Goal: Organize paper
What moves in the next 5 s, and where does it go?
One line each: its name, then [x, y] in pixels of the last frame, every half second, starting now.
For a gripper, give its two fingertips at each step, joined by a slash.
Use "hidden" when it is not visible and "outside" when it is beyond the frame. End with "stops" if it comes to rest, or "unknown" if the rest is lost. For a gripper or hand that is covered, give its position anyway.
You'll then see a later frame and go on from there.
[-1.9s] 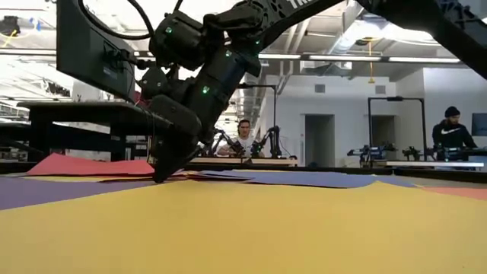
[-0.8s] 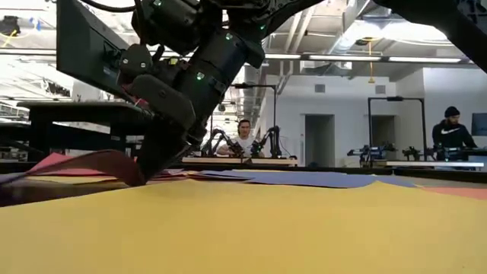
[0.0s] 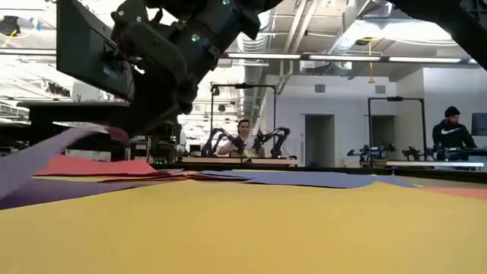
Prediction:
purple paper sheet: [40, 157] [44, 193] stops
yellow paper sheet: [251, 230] [251, 230] [251, 230] [251, 230] [251, 230] [251, 230] [256, 230] [261, 231] stops
left gripper: outside outside outside [145, 102]/[150, 98] [154, 119]/[159, 116] [154, 127]/[159, 125] [144, 123]/[149, 120] [138, 120]/[144, 118] [137, 119]/[142, 117] [143, 132]/[148, 131] [136, 152]/[141, 151]
right gripper: [110, 128]/[117, 131] [139, 160]/[145, 160] [224, 29]/[228, 28] [282, 74]/[286, 74] [287, 125]/[292, 126] [272, 181]/[278, 182] [279, 203]/[286, 204] [289, 173]/[297, 174] [303, 93]/[310, 94] [321, 129]/[327, 130] [336, 158]/[340, 159]

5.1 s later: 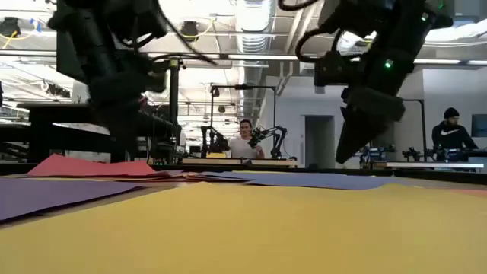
left gripper: [131, 158]/[136, 158] [130, 175]/[136, 174] [123, 181]/[129, 181] [131, 179]/[137, 178] [127, 182]/[134, 182] [142, 148]/[148, 147] [157, 114]/[162, 113] [142, 142]/[148, 141] [150, 167]/[156, 166] [167, 134]/[174, 133] [165, 80]/[194, 81]
right gripper: [337, 161]/[342, 163] [343, 172]/[348, 173] [342, 174]/[346, 176] [342, 174]/[346, 176] [342, 175]/[346, 177] [340, 168]/[344, 170] [338, 161]/[342, 163] [310, 148]/[314, 151] [285, 138]/[290, 140] [307, 86]/[316, 90] [342, 110]/[353, 113]

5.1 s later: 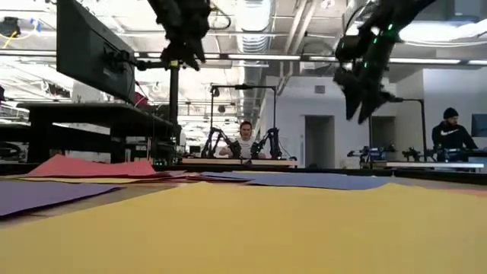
yellow paper sheet: [335, 177] [335, 177] [342, 177] [349, 178] [352, 178] [355, 171] [364, 154] [353, 118] [354, 123] [347, 144] [339, 165]
blue paper sheet: [326, 180] [326, 180] [326, 180] [326, 180] [326, 180] [339, 177] [339, 172] [338, 178] [319, 180] stops
left gripper: [164, 68]/[199, 70] [167, 75]/[197, 84] [166, 75]/[197, 84] [166, 75]/[196, 84] [167, 75]/[198, 83] [168, 74]/[199, 82] [172, 72]/[202, 82] [178, 64]/[208, 70] [178, 59]/[209, 64] [178, 56]/[209, 61] [177, 54]/[209, 58]
right gripper: [348, 119]/[360, 123] [355, 163]/[369, 164] [358, 168]/[372, 169] [362, 174]/[375, 174] [364, 176]/[368, 175] [360, 162]/[364, 161] [367, 118]/[371, 115] [355, 51]/[359, 48] [353, 65]/[357, 61] [351, 99]/[356, 95] [349, 133]/[354, 129]

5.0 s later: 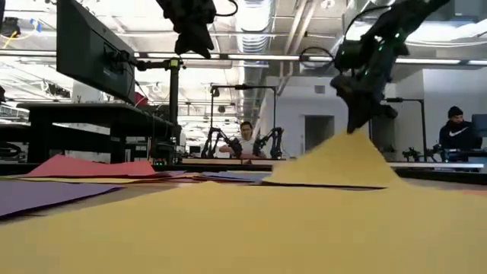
yellow paper sheet: [339, 165] [323, 177] [320, 180] [320, 180] [323, 179] [323, 179] [327, 178] [335, 175] [332, 177] [330, 178] [328, 179]
left gripper: [177, 54]/[209, 58] [186, 72]/[220, 72] [205, 118]/[248, 116] [214, 162]/[258, 165] [213, 173]/[259, 179] stops
right gripper: [349, 133]/[354, 129] [343, 108]/[354, 117] [351, 142]/[367, 152] [348, 167]/[367, 172] [348, 161]/[366, 172] [350, 164]/[368, 171] [344, 163]/[363, 170] [341, 158]/[360, 162] [345, 152]/[362, 162] [344, 154]/[362, 164] [344, 160]/[362, 168]

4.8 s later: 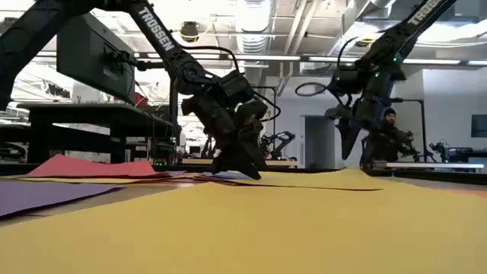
yellow paper sheet: [327, 180] [328, 179] [328, 179] [328, 179] [334, 177] [334, 177] [334, 159] [342, 102] [331, 35] [224, 10] [118, 34]
left gripper: [213, 173]/[259, 179] [213, 173]/[259, 179] [213, 173]/[259, 179] [213, 173]/[259, 179] [213, 173]/[259, 179] [213, 173]/[259, 179] [209, 126]/[250, 130] [166, 60]/[204, 63] [113, 13]/[151, 17] outside outside
right gripper: [344, 159]/[362, 167] [344, 162]/[362, 169] [344, 164]/[363, 170] [342, 165]/[361, 170] [333, 160]/[353, 165] [337, 167]/[348, 166] [333, 138]/[339, 133] outside outside outside outside

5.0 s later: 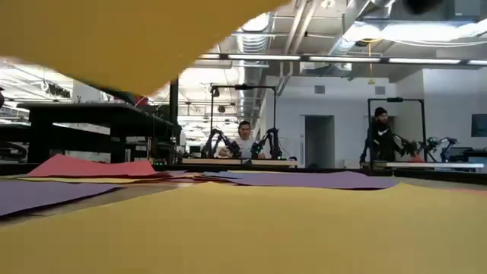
yellow paper sheet: [118, 34] [194, 99] [287, 151] [335, 183] [323, 184] [322, 188] [317, 192] [313, 197] [309, 202] stops
right gripper: outside outside outside [351, 100]/[359, 93] [347, 95]/[355, 88] [349, 110]/[357, 103] [355, 111]/[363, 104] [363, 119]/[370, 112] [371, 131]/[378, 124] [382, 120]/[393, 116] [393, 102]/[410, 102]

